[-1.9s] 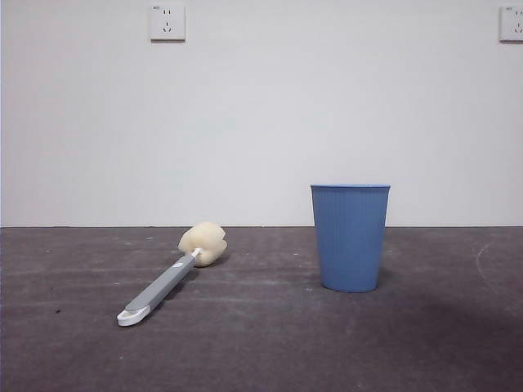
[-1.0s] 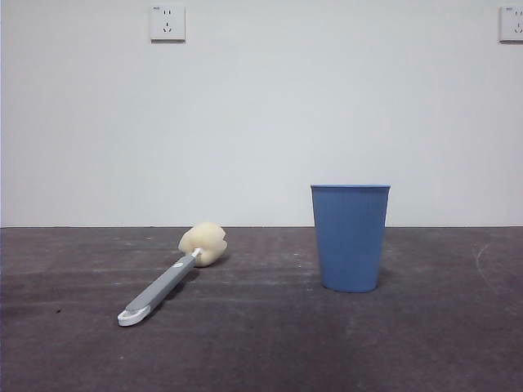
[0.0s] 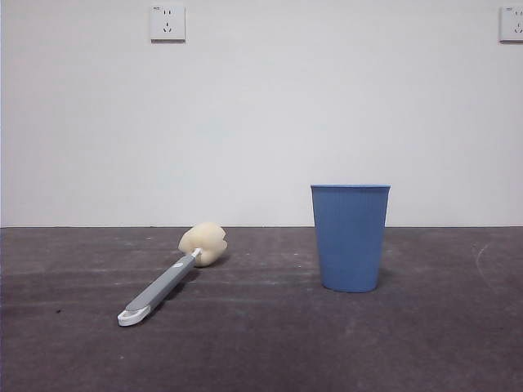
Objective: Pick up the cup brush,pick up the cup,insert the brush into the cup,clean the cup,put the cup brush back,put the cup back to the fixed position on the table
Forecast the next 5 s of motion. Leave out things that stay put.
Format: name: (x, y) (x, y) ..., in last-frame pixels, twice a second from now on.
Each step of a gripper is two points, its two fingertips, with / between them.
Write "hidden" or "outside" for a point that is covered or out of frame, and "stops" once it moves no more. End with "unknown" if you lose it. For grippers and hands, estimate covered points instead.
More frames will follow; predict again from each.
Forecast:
sponge cup brush with grey handle: (176, 271) (176, 271) (176, 271) (176, 271) (176, 271) (176, 271) (176, 271) (192, 256) (175, 103) (154, 34) (157, 37)
left gripper: outside outside (18, 132)/(91, 86) (70, 214)/(151, 191) (104, 289)/(188, 289) (117, 297)/(170, 299) (123, 311)/(160, 311) (137, 286)/(161, 292) (111, 134)/(133, 134) (82, 63)/(105, 64) (70, 66)/(94, 68)
right gripper: outside outside outside outside outside outside outside outside (469, 3)/(521, 80) (402, 179)/(463, 228) (355, 235)/(409, 251)

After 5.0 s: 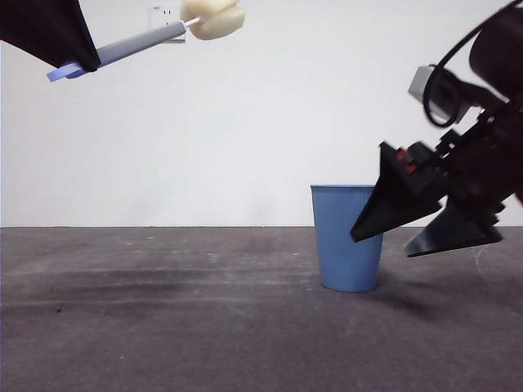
sponge cup brush with grey handle: (157, 38) (155, 41) (154, 44) (146, 64) (148, 107) (176, 145) (204, 173) (253, 171) (233, 161) (191, 148) (232, 160)
blue ribbed plastic cup: (350, 236) (350, 235) (348, 226) (355, 197) (416, 151) (435, 138) (412, 158) (378, 163) (355, 164) (353, 165) (350, 166)
left gripper: (69, 66)/(94, 69) (64, 71)/(89, 73) (59, 73)/(85, 76) (39, 83)/(66, 88) outside outside outside (135, 172)/(151, 182) (67, 150)/(81, 161) outside (65, 141)/(80, 152)
right gripper: (353, 237)/(407, 252) (325, 262)/(368, 265) (320, 259)/(353, 258) (332, 236)/(365, 236) (425, 206)/(454, 192) (481, 186)/(490, 171) (471, 198)/(449, 174) (439, 199)/(412, 175) (416, 201)/(387, 175) (412, 203)/(384, 176) (410, 205)/(382, 177)

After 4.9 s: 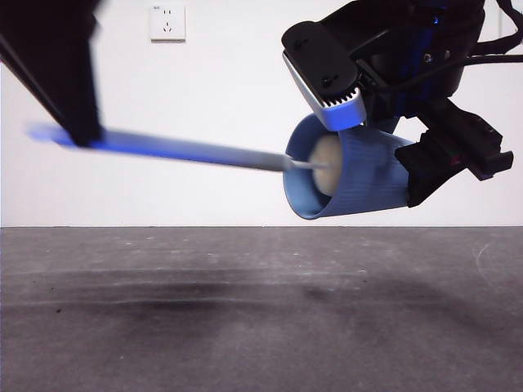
sponge cup brush with grey handle: (237, 157) (214, 174) (160, 114) (147, 98) (192, 166) (193, 241) (191, 264) stops
blue ribbed plastic cup: (351, 167) (346, 166) (349, 165) (350, 75) hidden hidden hidden (391, 0) (385, 55) (371, 154) (366, 210)
left gripper: (74, 133)/(89, 144) (33, 172)/(46, 184) outside (20, 103)/(46, 112) (125, 189)/(149, 192) (149, 273)/(172, 276) (147, 299)/(178, 298) (141, 233)/(191, 222) outside outside outside
right gripper: (411, 205)/(382, 177) (407, 206)/(381, 178) (407, 206)/(385, 179) (365, 133)/(390, 108) outside outside outside outside (351, 155)/(396, 149) (345, 203)/(388, 196) (340, 248)/(381, 243)

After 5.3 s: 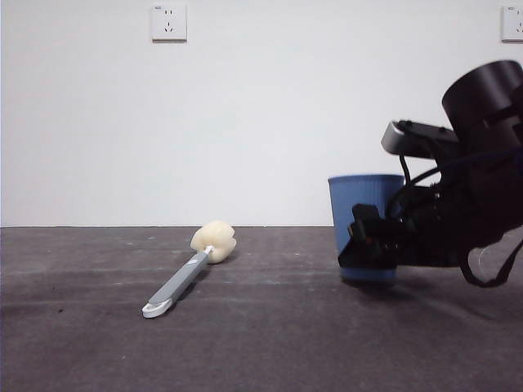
right gripper: (340, 261)/(380, 260) (339, 270)/(379, 267) (344, 281)/(403, 278) outside outside outside outside outside outside outside outside

